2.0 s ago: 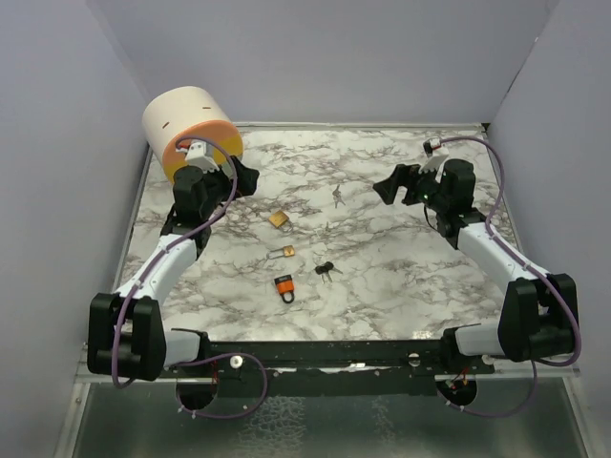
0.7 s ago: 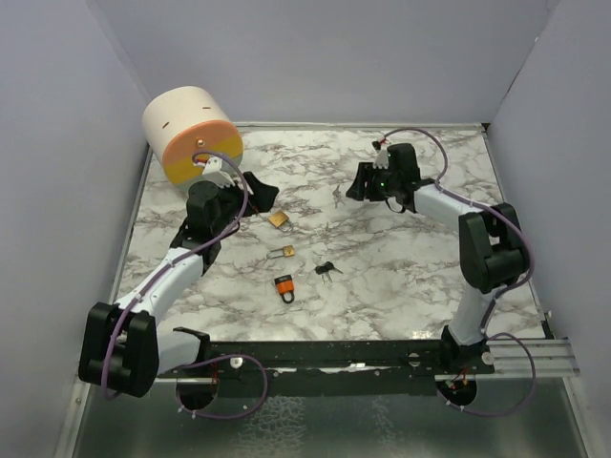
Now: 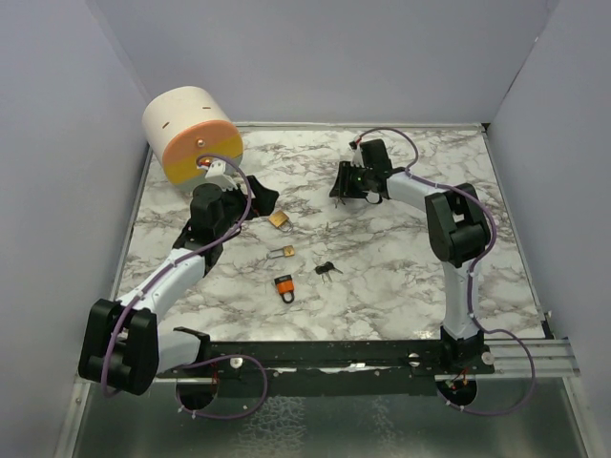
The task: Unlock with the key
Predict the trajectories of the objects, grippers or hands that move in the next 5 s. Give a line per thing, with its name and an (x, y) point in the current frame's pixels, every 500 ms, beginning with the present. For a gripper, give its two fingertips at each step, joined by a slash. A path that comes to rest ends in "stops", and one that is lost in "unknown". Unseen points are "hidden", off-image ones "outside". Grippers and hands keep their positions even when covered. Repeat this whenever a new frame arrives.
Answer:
small silver keys: (338, 196) (338, 196) (338, 195) (338, 195) (342, 195) (348, 192) (351, 181) (350, 182) (348, 184) stops
robot's left gripper: (250, 195)/(277, 193) (251, 197)/(278, 194) (251, 198)/(278, 195) (251, 200)/(278, 197) (252, 201)/(278, 198) (278, 192)/(303, 193) (297, 192)/(319, 199) (320, 187)/(343, 206) (331, 183)/(348, 199) (333, 179)/(348, 192) (336, 182)/(346, 191)
robot's right gripper: (331, 195)/(340, 195) (334, 193)/(340, 194) (336, 189)/(342, 190) (335, 187)/(340, 187) (338, 187)/(339, 187) (349, 176)/(350, 176) (352, 170)/(353, 170) (349, 172)/(350, 172) stops

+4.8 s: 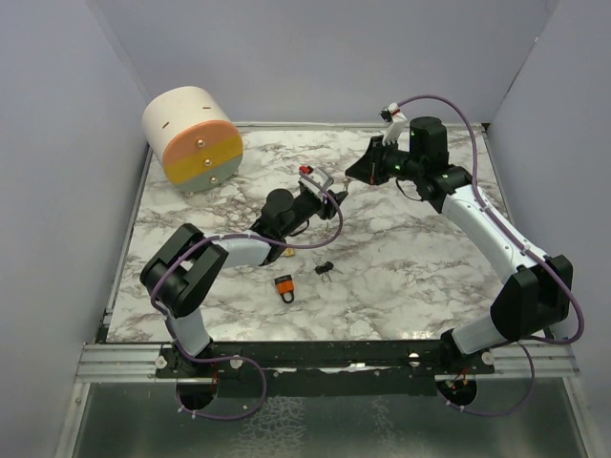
small silver keys: (346, 184) (346, 184) (346, 185) (344, 185) hidden (345, 196) (348, 196) (354, 196) (357, 197) stops
robot's left gripper: (335, 181)/(347, 191) (338, 183)/(347, 190) (344, 187)/(347, 189) (345, 193)/(345, 193) (336, 186)/(336, 186) (339, 200)/(339, 200) (350, 203)/(350, 204) (355, 200)/(355, 200) (358, 201)/(358, 202) (355, 198)/(361, 205) (309, 187)/(329, 194)
robot's right gripper: (346, 172)/(347, 172) (346, 172)/(347, 172) (346, 174)/(347, 174) (347, 176)/(348, 176) (358, 181)/(371, 178) (365, 185)/(372, 180) (358, 185)/(363, 180) (355, 185)/(357, 181) (353, 186)/(354, 184) (353, 186)/(353, 186) (359, 180)/(359, 180)

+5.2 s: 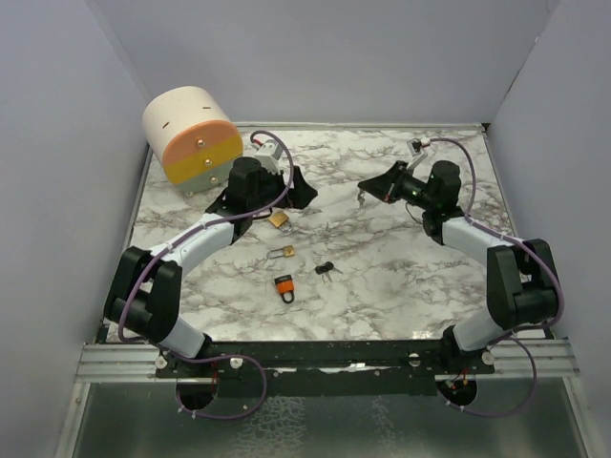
large brass padlock: (280, 220) (280, 220) hidden (283, 220) (284, 219) hidden hidden hidden hidden (328, 218) (338, 218)
robot's left gripper: (289, 188)/(315, 191) (259, 213)/(285, 211) (264, 228)/(291, 225) (275, 215)/(301, 212) (277, 214)/(304, 214) (271, 221)/(298, 225) (270, 220)/(294, 225) (276, 218)/(291, 221) (286, 217)/(299, 220) (325, 210)/(337, 218) (333, 215)/(343, 225)

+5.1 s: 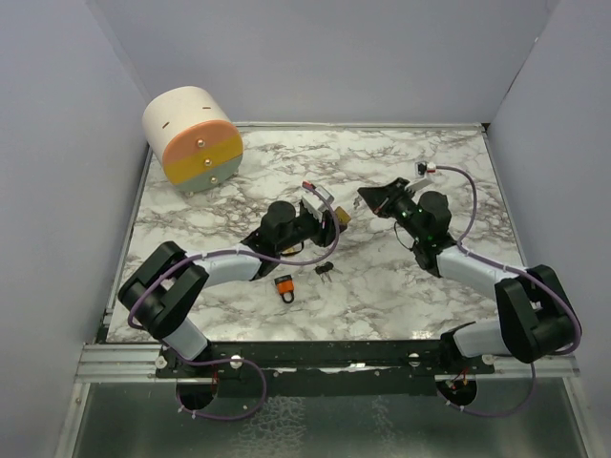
large brass padlock: (340, 218) (341, 220) (339, 219) (340, 218) (342, 214) (345, 204) (346, 204) (346, 203) (348, 201) stops
robot's left gripper: (335, 214)/(345, 224) (337, 216)/(347, 227) (335, 213)/(346, 224) (336, 213)/(346, 225) (337, 208)/(348, 220) (341, 197)/(352, 208) (342, 196)/(352, 208) (340, 196)/(351, 209) (343, 194)/(353, 207) (344, 189)/(356, 202) (346, 190)/(357, 203)

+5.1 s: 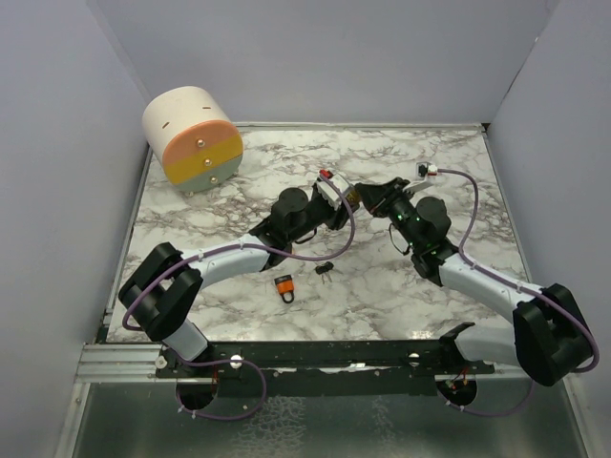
robot's left gripper: (346, 191)/(357, 203) (343, 198)/(354, 210) (344, 201)/(355, 213) (347, 203)/(357, 216) (347, 203)/(357, 216) (347, 202)/(357, 215) (348, 200)/(358, 213) (354, 194)/(365, 207) (350, 193)/(362, 205) (342, 201)/(355, 210) (342, 202)/(356, 210)

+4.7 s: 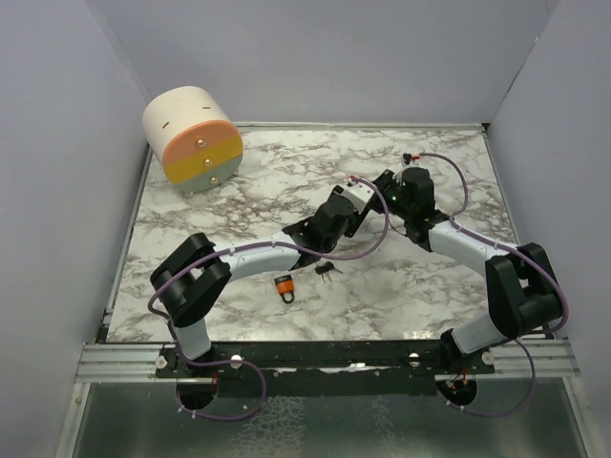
robot's left gripper: (342, 203)/(356, 212) (330, 201)/(344, 208) (329, 173)/(344, 174) (336, 176)/(351, 175) (337, 184)/(352, 183) (341, 175)/(355, 173) (321, 172)/(336, 170) (271, 178)/(285, 178) (267, 187)/(281, 187) (274, 190)/(288, 190) (271, 188)/(293, 187)
robot's right gripper: (351, 192)/(352, 193) (368, 177)/(377, 184) (367, 186)/(385, 191) (354, 194)/(365, 199) (351, 195)/(362, 202) (350, 194)/(360, 202) (355, 190)/(368, 198) (367, 181)/(384, 185) (369, 181)/(386, 185) (368, 182)/(386, 186) (366, 189)/(386, 192)

